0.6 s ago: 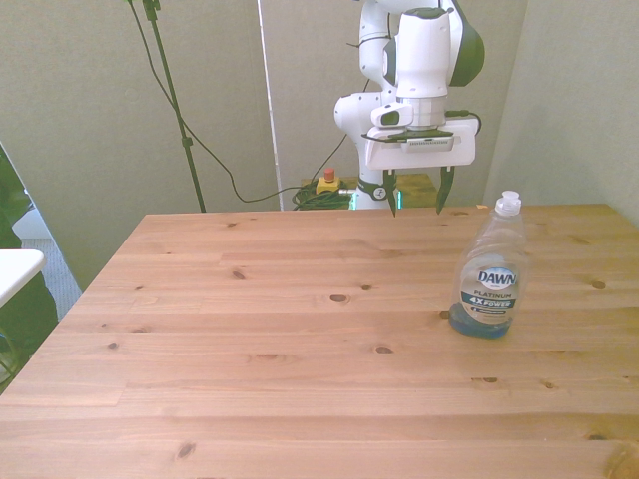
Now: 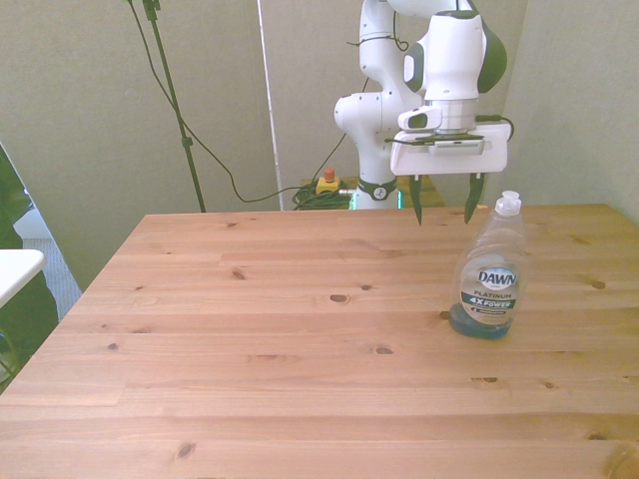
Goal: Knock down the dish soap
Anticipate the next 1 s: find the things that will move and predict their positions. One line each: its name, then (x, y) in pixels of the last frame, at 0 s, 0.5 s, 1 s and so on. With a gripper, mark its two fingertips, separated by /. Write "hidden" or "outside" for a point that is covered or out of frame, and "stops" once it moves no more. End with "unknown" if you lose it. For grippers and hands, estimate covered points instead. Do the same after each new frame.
robot gripper: (420, 226)/(466, 224) (452, 237)/(496, 238) (472, 243)/(502, 246)

